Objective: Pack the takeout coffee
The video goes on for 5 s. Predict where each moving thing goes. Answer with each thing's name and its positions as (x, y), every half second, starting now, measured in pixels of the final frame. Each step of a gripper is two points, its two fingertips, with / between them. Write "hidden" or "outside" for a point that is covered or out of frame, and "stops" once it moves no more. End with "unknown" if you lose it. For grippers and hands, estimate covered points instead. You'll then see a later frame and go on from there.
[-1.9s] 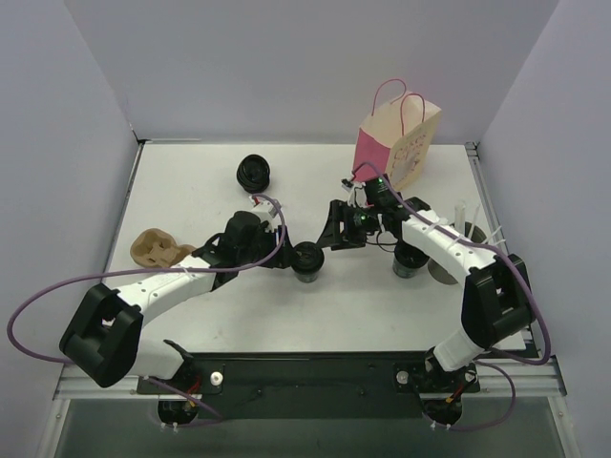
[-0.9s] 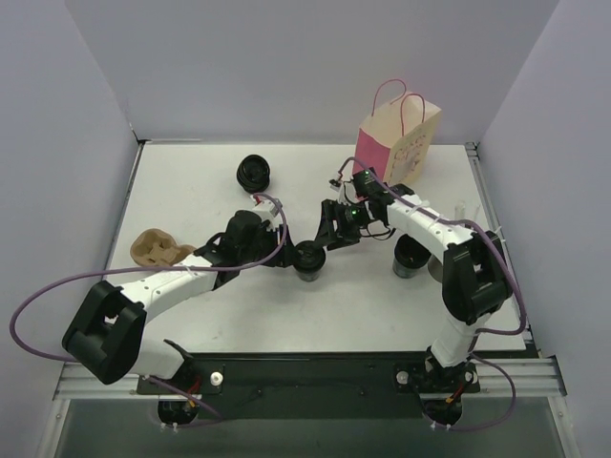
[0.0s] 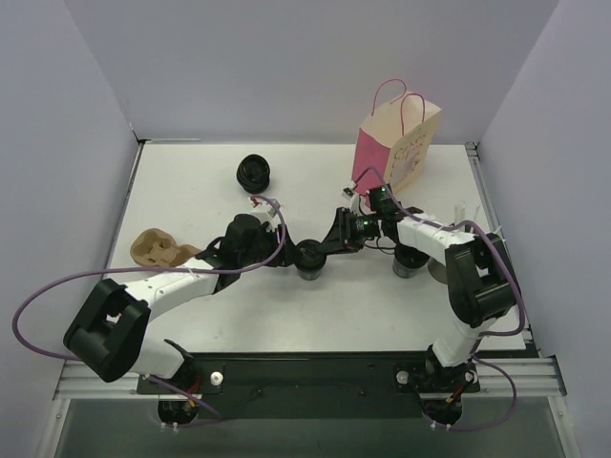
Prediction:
black lidded coffee cup: (309, 260) (312, 257) (316, 254) (317, 253) stops
robot's left gripper: (287, 253)/(302, 254) (290, 248)/(304, 249) (293, 243)/(307, 245) (294, 243)/(308, 245) (295, 242)/(309, 245) (295, 243)/(309, 245) (298, 246)/(312, 247) (302, 250)/(316, 251) (302, 251)/(316, 249) (304, 248)/(318, 244) (304, 243)/(318, 239)
robot's right gripper: (319, 253)/(323, 254) (321, 252)/(329, 256) (328, 239)/(338, 243) (328, 239)/(335, 242) (323, 244)/(330, 247) stops

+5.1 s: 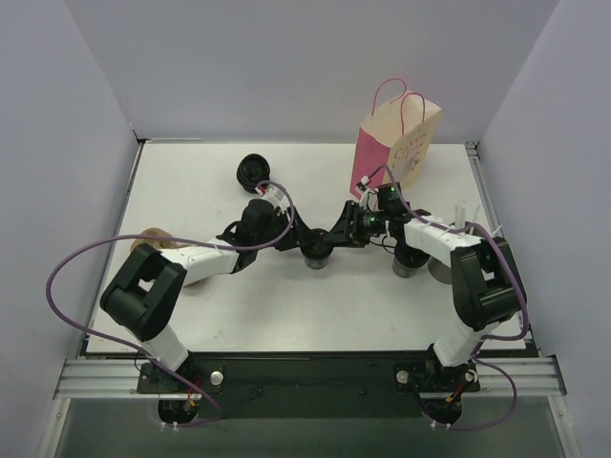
robot's left gripper: (305, 241)/(318, 238) (307, 240)/(318, 238) (308, 240)/(319, 238) (308, 240)/(319, 238) (308, 240)/(320, 238) (308, 239)/(319, 237) (307, 240)/(322, 238) (298, 236)/(320, 233) (235, 222)/(264, 219) (221, 238)/(251, 237) (215, 237)/(246, 238)
robot's right gripper: (324, 243)/(329, 245) (327, 243)/(334, 247) (336, 238)/(340, 241) (337, 239)/(341, 241) (336, 241)/(337, 243) (336, 244)/(337, 245) (338, 240)/(343, 243) (343, 239)/(352, 241) (322, 236)/(331, 234) (318, 249)/(326, 247) (309, 246)/(336, 238)

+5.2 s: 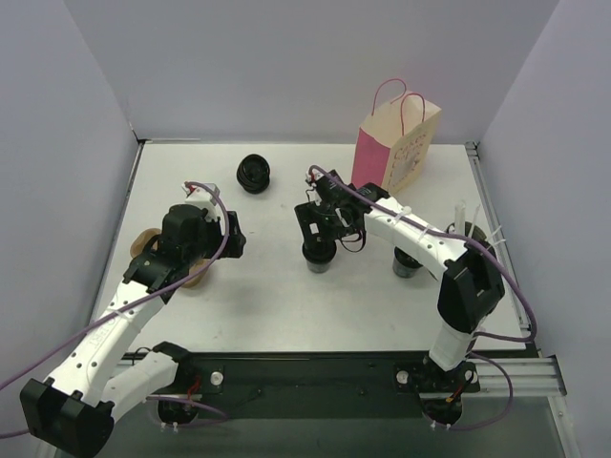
black lidded coffee cup: (319, 253) (325, 249) (348, 243) (381, 236) (385, 235) (385, 235) (385, 235) (385, 235) (385, 235) hidden (385, 235)
pink and tan paper bag: (396, 149) (396, 149) (396, 149) (396, 149) (396, 149) (394, 152) (393, 153) (373, 166) (328, 200) (314, 217) (313, 219)
robot's left gripper: (214, 237)/(245, 238) (213, 236)/(244, 237) (212, 236)/(243, 237) (212, 235)/(243, 236) (212, 235)/(243, 236) (208, 236)/(240, 239) (209, 238)/(241, 241) (208, 238)/(240, 241) (189, 236)/(223, 236) (182, 237)/(216, 234) (197, 236)/(229, 236)
robot's right gripper: (307, 246)/(334, 237) (310, 247)/(333, 239) (351, 234)/(374, 230) (369, 229)/(397, 227) (372, 219)/(403, 217) (379, 148)/(409, 146) (370, 148)/(388, 142) (361, 146)/(361, 146) (311, 194)/(311, 194) (290, 230)/(293, 227) (308, 198)/(324, 192)

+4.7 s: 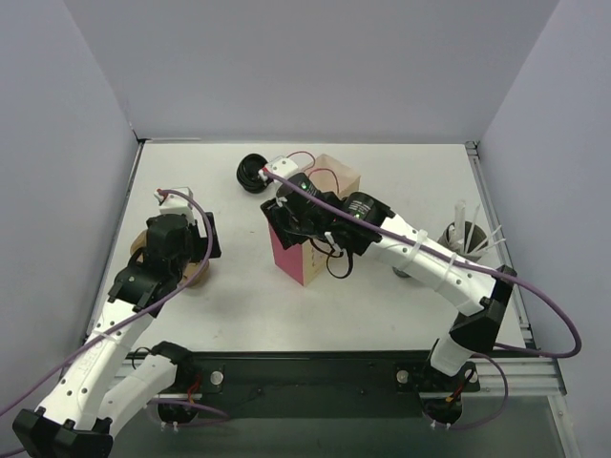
brown pulp cup carrier: (169, 256) (169, 256) (169, 256) (169, 256) (169, 256) (169, 256) (169, 256) (169, 255) (167, 254) (162, 247) (198, 170)
robot's left gripper: (181, 239)/(216, 236) (201, 221)/(233, 221) (165, 238)/(191, 220) (155, 264)/(168, 241) (157, 261)/(169, 243) (165, 258)/(176, 243) (165, 263)/(175, 249) (165, 261)/(174, 250) (161, 258)/(170, 249) (155, 249)/(166, 240) (191, 174)/(206, 167)
robot's right gripper: (279, 231)/(292, 222) (325, 186)/(343, 180) (342, 232)/(360, 226) (349, 253)/(364, 246) (363, 250)/(377, 244) (358, 247)/(372, 242) (355, 239)/(369, 233) (353, 235)/(368, 229) (351, 232)/(366, 225) (350, 227)/(366, 221) (354, 229)/(370, 223)

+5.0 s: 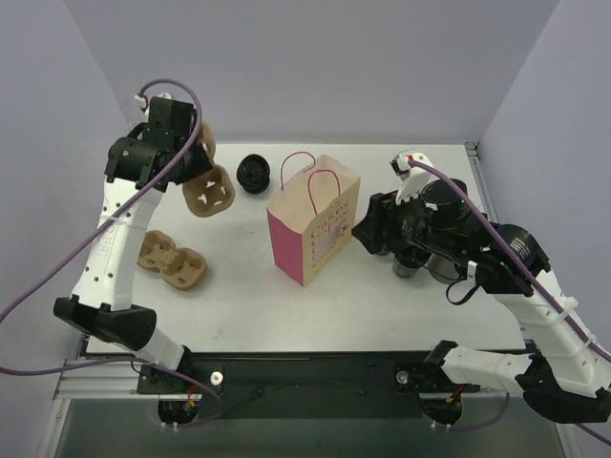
brown pulp cup carrier: (199, 169) (258, 156) (270, 159) (280, 166) (299, 172) (309, 171) (317, 171) (320, 176) (317, 180) (315, 184) (319, 180)
robot's left gripper: (192, 173)/(206, 167) (250, 156)/(265, 155) (262, 158)/(275, 160) (271, 165)/(283, 168) (291, 168)/(302, 172) (304, 176)/(315, 180) (309, 167)/(320, 171) (314, 178)/(324, 183) (309, 179)/(318, 183) (310, 185)/(320, 189) (312, 175)/(321, 178)
robot's right gripper: (354, 228)/(370, 223) (331, 165)/(347, 171) (326, 153)/(340, 162) (319, 162)/(331, 170) (329, 172)/(329, 172) (335, 170)/(335, 170) (337, 173)/(337, 173) (341, 173)/(341, 173) stops

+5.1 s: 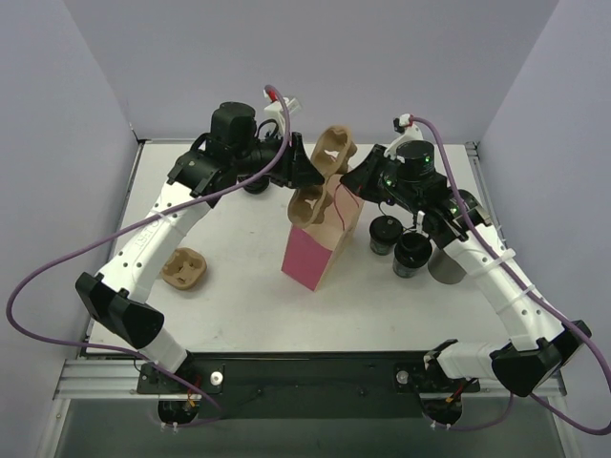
pink and tan paper bag: (323, 230) (320, 227) (319, 226) (317, 224) (317, 224) (317, 224) (314, 224) (310, 223) (307, 224) (303, 224) (300, 223)
brown pulp cup carrier: (322, 177) (325, 175) (326, 176) (325, 178) (325, 179) (325, 180) (322, 186) (318, 191) (313, 192) (308, 191) (303, 192)
robot's left gripper: (315, 175)/(324, 178) (318, 173)/(327, 176) (319, 176)/(328, 179) (319, 178)/(327, 181) (318, 178)/(327, 181) (319, 179)/(328, 182) (318, 184)/(328, 188) (312, 189)/(322, 194) (306, 192)/(318, 197) (302, 185)/(315, 189) (296, 190)/(310, 192)
robot's right gripper: (343, 179)/(343, 179) (345, 176)/(345, 176) (348, 177)/(348, 178) (351, 180)/(358, 183) (337, 188)/(345, 191) (336, 188)/(338, 189) (339, 189)/(339, 189) (342, 192)/(342, 192) stops

